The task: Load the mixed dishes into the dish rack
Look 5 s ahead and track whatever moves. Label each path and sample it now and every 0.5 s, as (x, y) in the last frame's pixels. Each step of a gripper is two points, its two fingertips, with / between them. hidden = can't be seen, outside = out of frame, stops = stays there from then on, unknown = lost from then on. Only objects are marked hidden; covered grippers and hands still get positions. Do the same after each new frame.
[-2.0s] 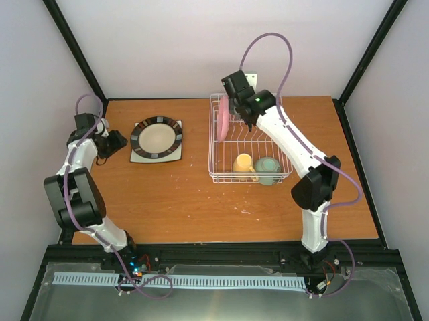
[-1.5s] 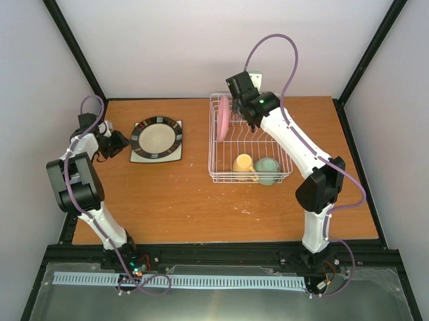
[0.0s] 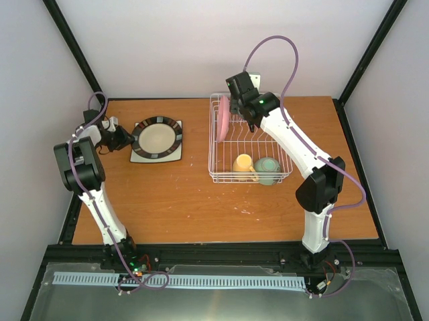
cream plate with dark striped rim: (156, 137) (156, 139) (157, 140) (157, 142) stops
robot's left gripper: (130, 142)/(134, 139) (133, 138)/(133, 138) (132, 138)/(133, 138) (132, 145)/(132, 145) (130, 148)/(131, 147) (132, 151)/(132, 151) stops
robot's right gripper: (239, 100)/(257, 102) (237, 99)/(255, 100) (199, 92)/(214, 90) (172, 116)/(181, 115) (169, 130)/(178, 128) (173, 136)/(182, 133) (179, 145)/(188, 141) (177, 150)/(187, 146) (177, 156)/(186, 153) (176, 153)/(180, 153) (176, 147)/(176, 147)

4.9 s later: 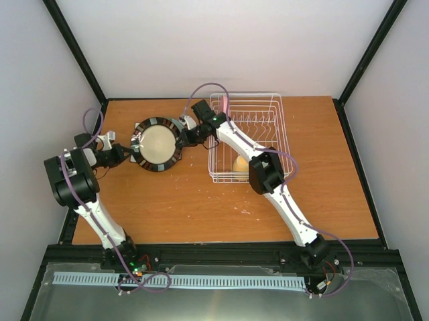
cream plate with dark striped rim: (157, 144) (156, 146) (156, 143) (155, 137) (154, 131) (156, 120) (157, 116) (158, 106) (165, 97) (200, 80) (254, 66)
robot's left gripper: (134, 151)/(134, 151) (132, 149)/(136, 145) (131, 143)/(135, 139) (127, 137)/(131, 134) (127, 129)/(130, 126) (145, 123)/(145, 122) (146, 117)/(146, 117) (148, 112)/(148, 109) (127, 96)/(131, 92) (93, 67)/(111, 66) (71, 88)/(96, 80)
robot's right gripper: (176, 147)/(177, 147) (174, 148)/(175, 147) (176, 147)/(176, 147) (175, 139)/(176, 139) (173, 134)/(174, 135) (176, 125)/(176, 125) (169, 116)/(171, 119) (171, 110)/(171, 111) (175, 99)/(176, 100) (199, 86)/(201, 86) (287, 64)/(291, 65)

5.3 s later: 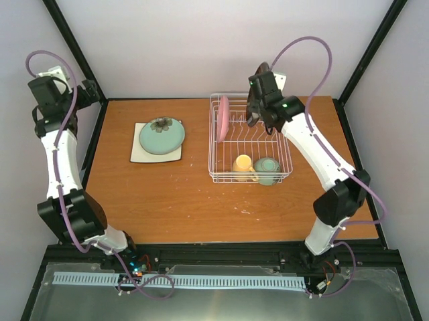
cream plate with dark striped rim: (258, 94) (249, 112) (247, 111) (246, 111) (243, 113) (240, 117) stops
robot's left gripper: (70, 93)/(94, 83) (72, 102)/(96, 92) (73, 106)/(97, 96) (72, 107)/(97, 97) (71, 108)/(96, 98) (70, 108)/(95, 99) (70, 108)/(95, 99) (76, 110)/(101, 101) (120, 124)/(124, 121) (130, 138)/(133, 134) (138, 139)/(142, 135)
robot's right gripper: (266, 98)/(269, 99) (260, 110)/(262, 110) (253, 112)/(256, 113) (255, 104)/(257, 104) (251, 109)/(254, 110) (247, 114)/(249, 114) (241, 115)/(246, 116) (237, 111)/(250, 111) (252, 88)/(272, 91) (256, 81)/(278, 84) (253, 83)/(273, 85)

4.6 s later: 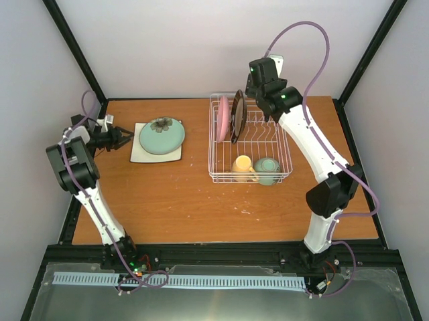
green plate with flower: (162, 136) (162, 136) (162, 136) (165, 136) (168, 136) (168, 133) (161, 118) (160, 98) (169, 98) (179, 100) (183, 106)
robot's left gripper: (131, 139)/(134, 134) (140, 140)/(144, 136) (137, 141)/(142, 138) (140, 141)/(144, 137) (149, 140)/(150, 139) (152, 137)/(152, 137) (140, 120)/(140, 119) (133, 94)/(133, 94) (143, 98)/(143, 98) (159, 94)/(159, 94) (153, 87)/(159, 87)
robot's right gripper: (255, 80)/(276, 84) (253, 83)/(273, 85) (252, 83)/(272, 85) (251, 81)/(272, 84) (251, 81)/(272, 84) (249, 82)/(270, 84) (226, 81)/(243, 81) (193, 97)/(204, 95) (187, 99)/(192, 99) (191, 99)/(192, 99) (191, 108)/(193, 108)

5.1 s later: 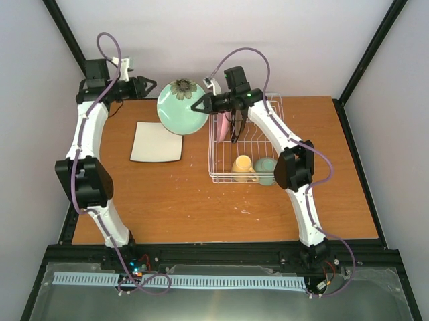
green plate with flower: (183, 107) (219, 82) (277, 91) (271, 116) (265, 118) (259, 120) stops
robot's left gripper: (147, 84)/(156, 84) (88, 71)/(110, 68) (89, 109)/(107, 105) (91, 106)/(109, 102) (91, 107)/(109, 102) (101, 120)/(118, 116) (109, 133)/(122, 127) (126, 138)/(133, 134) (132, 137)/(137, 133) (135, 132)/(138, 129) (135, 130)/(137, 126)
robot's right gripper: (192, 108)/(194, 108) (230, 74)/(233, 73) (282, 107)/(285, 107) (278, 118)/(281, 119) (270, 120)/(273, 120) (261, 121)/(267, 121) (260, 119)/(273, 119) (267, 108)/(282, 109) (270, 107)/(285, 108) (270, 105)/(285, 105) (270, 101)/(285, 101)

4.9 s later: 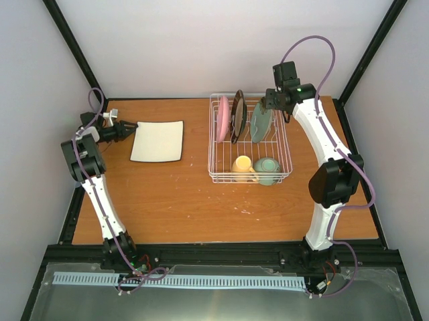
white square plate: (158, 141) (158, 141) (158, 141) (160, 141) (161, 140) (159, 130) (156, 118) (157, 111) stops
robot's left gripper: (135, 130)/(137, 126) (137, 130)/(139, 127) (141, 131)/(141, 130) (142, 131)/(142, 131) (142, 128)/(142, 127) (137, 112)/(137, 112) (134, 100)/(134, 99) (131, 86)/(131, 86) (133, 91)/(133, 91) (134, 88)/(134, 88) (137, 86)/(137, 86)
robot's right gripper: (270, 101)/(285, 101) (270, 101)/(285, 102) (269, 105)/(283, 105) (268, 104)/(282, 105) (267, 103)/(280, 104) (260, 101)/(272, 102) (226, 95)/(235, 94) (199, 112)/(205, 112) (194, 110)/(197, 110) (185, 110)/(188, 110) (180, 107)/(180, 107)

